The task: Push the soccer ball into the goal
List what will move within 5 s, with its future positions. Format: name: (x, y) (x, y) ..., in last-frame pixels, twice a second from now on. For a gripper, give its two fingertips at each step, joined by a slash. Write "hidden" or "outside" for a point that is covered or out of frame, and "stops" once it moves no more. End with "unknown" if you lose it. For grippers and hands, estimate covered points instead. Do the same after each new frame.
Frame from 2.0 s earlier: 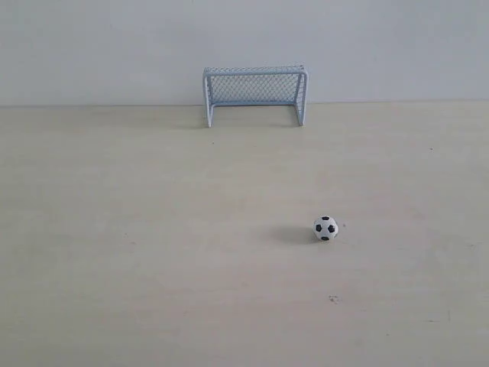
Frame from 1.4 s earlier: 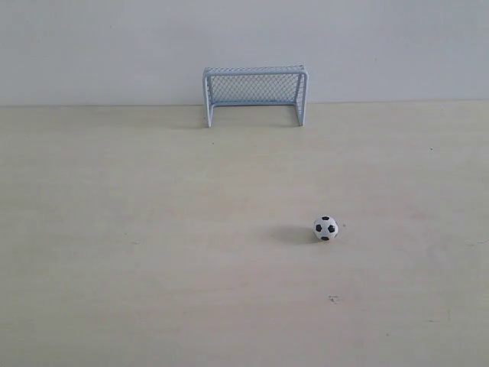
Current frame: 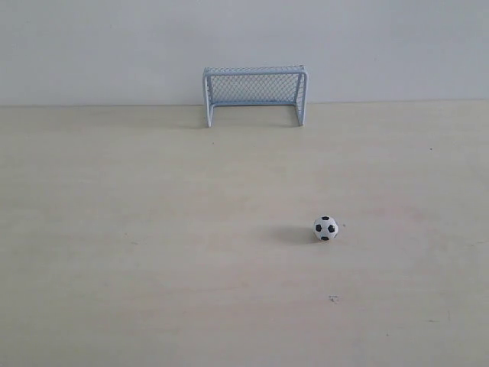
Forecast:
robot's right gripper: outside outside outside outside outside outside outside outside outside (417, 176)/(417, 176) (392, 193)/(392, 193)

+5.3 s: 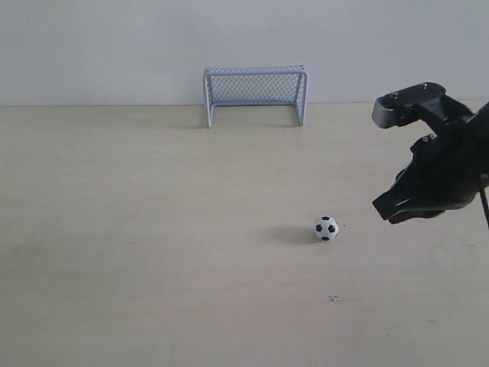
robot's right gripper: (390, 216)/(390, 216) (394, 236)/(394, 236) (394, 226)/(394, 226) (393, 226)/(393, 226) (392, 226)/(392, 226) (398, 226)/(398, 226) (401, 213)/(401, 213) (401, 213)/(401, 213) (368, 251)/(368, 251) (346, 249)/(346, 249) (345, 260)/(345, 260)

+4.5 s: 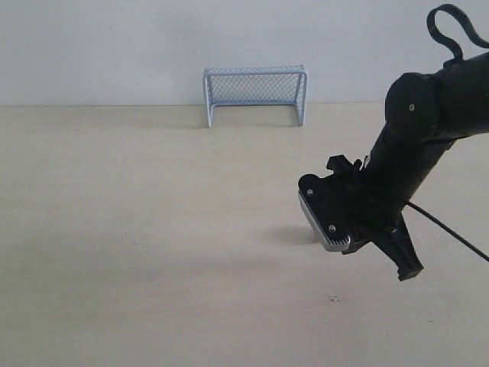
black and white soccer ball: hidden hidden hidden hidden hidden (235, 109) (219, 124) (216, 132) (219, 141) (219, 152) (206, 170)
robot's right gripper: (346, 249)/(346, 249) (345, 260)/(345, 260) (339, 251)/(339, 251) (354, 270)/(354, 270) (315, 211)/(315, 211) (357, 248)/(357, 248) (399, 215)/(399, 215) (425, 194)/(425, 194) (435, 172)/(435, 172) (467, 186)/(467, 186) (464, 205)/(464, 205)

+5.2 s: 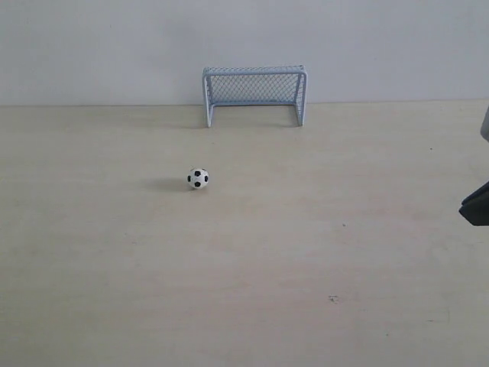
black and white soccer ball: (198, 178) (171, 202) (134, 229) (87, 266) (32, 317) hidden hidden hidden hidden hidden hidden
robot's right gripper: (471, 211)/(471, 211) (474, 237)/(474, 237) (469, 229)/(469, 229) (487, 162)/(487, 162) outside outside outside outside outside outside outside

